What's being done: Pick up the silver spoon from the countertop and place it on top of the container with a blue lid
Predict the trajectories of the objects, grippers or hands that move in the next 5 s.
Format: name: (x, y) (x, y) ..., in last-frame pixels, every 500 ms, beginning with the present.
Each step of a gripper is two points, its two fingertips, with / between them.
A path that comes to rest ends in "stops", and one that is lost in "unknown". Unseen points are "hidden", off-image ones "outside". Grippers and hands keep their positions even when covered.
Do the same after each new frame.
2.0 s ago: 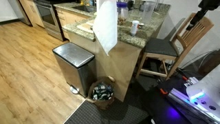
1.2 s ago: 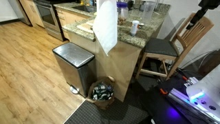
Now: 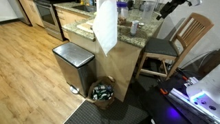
gripper: (162, 18)/(157, 20) (151, 22)/(143, 22) (149, 22)/(142, 23) (145, 23)/(137, 23) (143, 23)/(135, 22) (143, 26)/(135, 26) (140, 25)/(135, 25) (137, 25)/(137, 25) (136, 25)/(136, 25) (144, 16)/(144, 16) (144, 15)/(141, 14)

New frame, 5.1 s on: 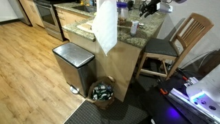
silver spoon: (139, 27) (139, 27) (139, 27) (139, 27) (139, 26) (139, 26) (140, 25) (143, 26) stops
gripper: (144, 16)/(140, 16) (146, 25)/(138, 25) (144, 25)/(137, 26) (141, 25)/(134, 26) (141, 25)/(137, 25) (139, 25)/(139, 25) (139, 24)/(139, 24) (145, 10)/(145, 10) (148, 6)/(146, 6) (151, 17)/(145, 18) (150, 20)/(143, 22)

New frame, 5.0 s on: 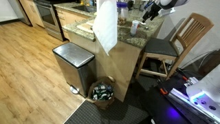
silver spoon: (144, 27) (144, 27) (144, 27) (144, 27) (143, 27) (144, 26) (147, 21) (151, 11) (151, 5) hidden hidden
gripper: (150, 20)/(143, 22) (146, 23)/(139, 25) (146, 25)/(139, 27) (145, 26)/(139, 28) (141, 27)/(140, 27) (142, 27)/(142, 27) (147, 21)/(146, 21) (150, 9)/(150, 9) (149, 4)/(149, 4) outside outside

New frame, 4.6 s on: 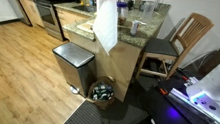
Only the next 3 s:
gripper: outside outside outside outside outside (120, 1)/(120, 1) (121, 1)/(120, 1)

